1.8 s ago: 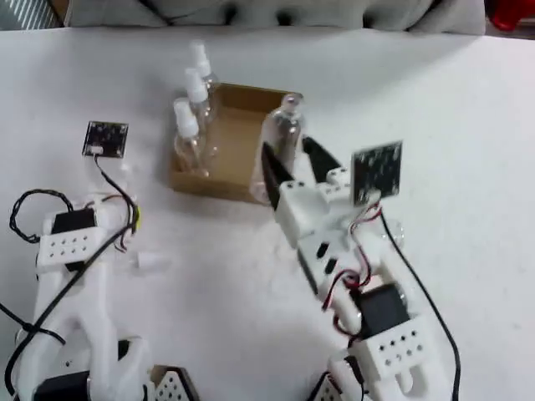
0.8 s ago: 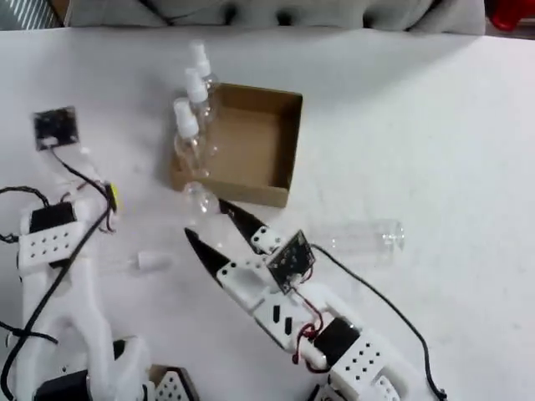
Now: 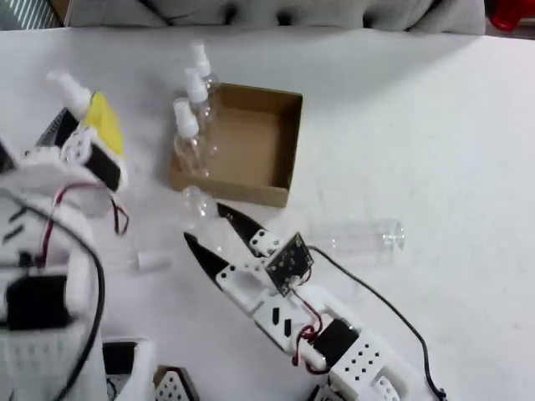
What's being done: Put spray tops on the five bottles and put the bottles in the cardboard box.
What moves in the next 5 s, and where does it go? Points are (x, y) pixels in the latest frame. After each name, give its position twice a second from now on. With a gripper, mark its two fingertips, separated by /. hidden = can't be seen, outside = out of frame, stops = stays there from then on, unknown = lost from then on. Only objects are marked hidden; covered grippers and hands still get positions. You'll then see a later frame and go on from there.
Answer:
white spray top with tube: (82, 102) (47, 94) (115, 106) (117, 109) (127, 116) (136, 122) (151, 134) (164, 150) (176, 156) (183, 165) (185, 173)
left gripper: (69, 107)/(99, 91) (23, 99)/(64, 75) (92, 105)/(132, 91) (96, 109)/(135, 94) (107, 117)/(143, 103) (118, 124)/(152, 111) (135, 135)/(168, 123) (148, 148)/(178, 139) (161, 157)/(192, 148) (169, 166)/(199, 161) (172, 175)/(202, 170)

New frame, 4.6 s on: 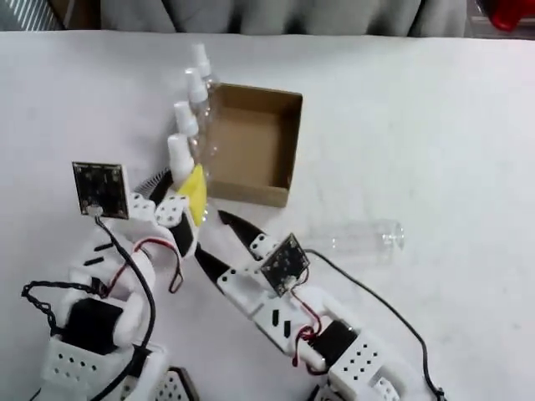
clear plastic bottle: (215, 232) (217, 231) (219, 229) (221, 227) (223, 226) (225, 224) (226, 223) (225, 221) (232, 210) (251, 190) (247, 160)
white spray top with tube: (184, 167) (186, 174) (187, 182) (189, 189) (191, 185) (194, 180) (196, 178) (198, 177) (213, 165) (247, 140) (252, 104)
left gripper: (171, 168)/(200, 164) (172, 176)/(203, 171) (174, 185)/(206, 179) (176, 193)/(209, 186) (177, 193)/(212, 190) (178, 192)/(215, 194) (180, 191)/(217, 196) (139, 185)/(179, 184) (92, 195)/(125, 186) (91, 219)/(106, 213) (106, 226)/(114, 222)
right gripper: (186, 238)/(218, 210) (188, 236)/(219, 208) (190, 235)/(220, 206) (191, 233)/(221, 204) (194, 231)/(222, 201) (196, 229)/(224, 199) (197, 226)/(226, 196) (197, 224)/(227, 196) (207, 212)/(240, 189) (232, 188)/(268, 173) (231, 155)/(269, 143)

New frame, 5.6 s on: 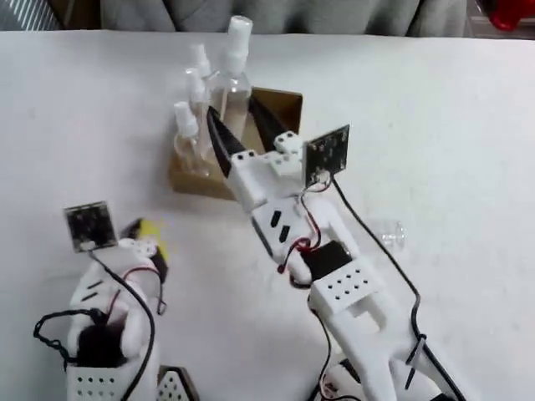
clear plastic bottle: (226, 114) (224, 139) (223, 164) (228, 179) (214, 175) (195, 184) (202, 195) (214, 194) (248, 161) (262, 136) (275, 115)
white spray top with tube: (237, 51) (233, 80) (230, 108) (235, 125) (221, 124) (195, 133) (207, 149) (240, 165) (281, 136) (290, 110) (296, 87)
left gripper: (139, 220)/(145, 219) (170, 221)/(179, 222) (202, 222)/(212, 226) (216, 223)/(226, 229) (223, 236)/(229, 242) (231, 249)/(237, 254) (233, 251)/(239, 256) (221, 242)/(228, 247) (187, 220)/(194, 222) (145, 226)/(152, 227) (120, 231)/(127, 231)
right gripper: (209, 106)/(249, 94) (208, 135)/(248, 123) (208, 165)/(247, 151) (213, 182)/(252, 167) (200, 180)/(238, 164) (180, 187)/(217, 169) (188, 199)/(224, 182) (204, 200)/(242, 187) (241, 162)/(278, 160) (254, 135)/(291, 132) (265, 111)/(300, 109)

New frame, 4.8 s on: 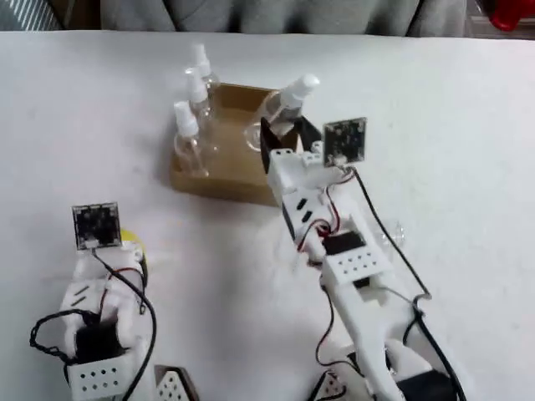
clear plastic bottle: (271, 120) (281, 106) (281, 104) (282, 106) (280, 106) (278, 105) (279, 105) (279, 105) (281, 105) stops
white spray top with tube: (295, 94) (298, 76) (292, 71) (290, 72) (286, 71) (284, 70) (284, 69) (284, 69) (286, 70) (290, 73) (289, 74)
right gripper: (262, 118)/(298, 115) (269, 100)/(303, 101) (268, 99)/(300, 98) (270, 102)/(301, 99) (268, 103)/(299, 99) (266, 103)/(297, 99) (266, 103)/(297, 99) (265, 103)/(297, 99) (266, 107)/(305, 101) (269, 113)/(317, 105) (271, 114)/(325, 105)

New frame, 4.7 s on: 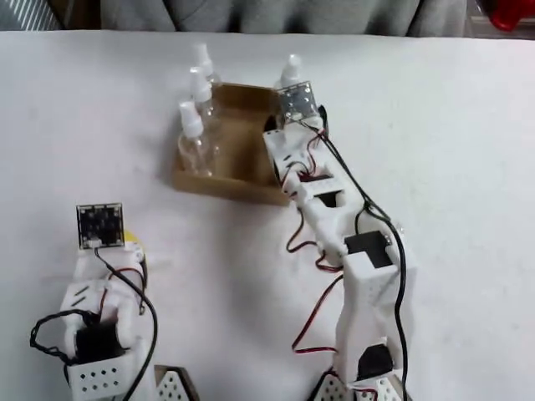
right gripper: (270, 116)/(323, 106) (272, 113)/(327, 104) (275, 110)/(330, 102) (278, 110)/(334, 104) (288, 134)/(341, 127) (318, 191)/(359, 175) (348, 249)/(378, 224) (351, 252)/(369, 221) (354, 255)/(360, 218) (351, 249)/(364, 215) (346, 240)/(371, 213)

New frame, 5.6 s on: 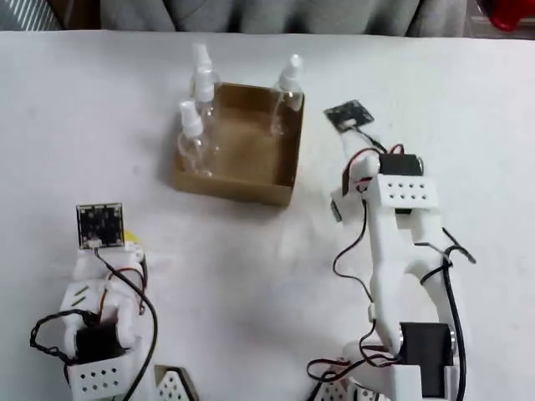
white spray top with tube: (142, 262) (142, 262) (142, 262) (142, 262) (142, 262) (142, 262) (142, 262) (143, 259) (144, 251) (146, 242) (147, 237)
left gripper: (120, 232)/(128, 232) (120, 232)/(128, 232) (103, 226)/(112, 226) (109, 240)/(119, 248) (125, 250)/(132, 270) (138, 253)/(140, 283) (137, 251)/(138, 286) (137, 247)/(138, 285) (138, 241)/(138, 276) (138, 235)/(139, 266) (139, 231)/(139, 261)
right gripper: (344, 217)/(390, 206) (339, 219)/(383, 216) stops

